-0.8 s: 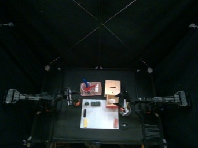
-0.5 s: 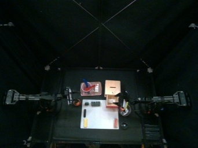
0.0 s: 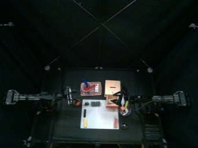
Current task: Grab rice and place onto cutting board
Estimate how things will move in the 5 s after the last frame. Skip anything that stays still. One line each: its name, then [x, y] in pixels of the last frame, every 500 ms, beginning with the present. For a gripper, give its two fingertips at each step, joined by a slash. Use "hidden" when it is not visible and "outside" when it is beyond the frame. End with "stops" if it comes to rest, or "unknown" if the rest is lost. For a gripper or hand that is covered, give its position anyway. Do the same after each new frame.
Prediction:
white rice block: [113, 101] [113, 101] [113, 101] [113, 101] [113, 101] [112, 101] [110, 101] [110, 101] [110, 101] [109, 102] [108, 106]
robot's left gripper: [80, 90]/[81, 97] [78, 79]/[81, 85] stops
robot's right gripper: [111, 101]/[114, 96] [112, 100]/[115, 95] [115, 102]/[117, 96] [112, 104]/[114, 98] [111, 104]/[113, 98] [111, 105]/[112, 99] [112, 104]/[112, 98] [112, 105]/[112, 99] [112, 105]/[112, 100] [112, 103]/[112, 98] [113, 102]/[114, 97]

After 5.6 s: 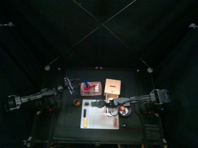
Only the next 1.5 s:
white rice block: [106, 110] [101, 116] [100, 117] [99, 118]
robot's right gripper: [106, 115]/[106, 110] [103, 120]/[103, 114] [101, 120]/[101, 115] [100, 120]/[100, 114]

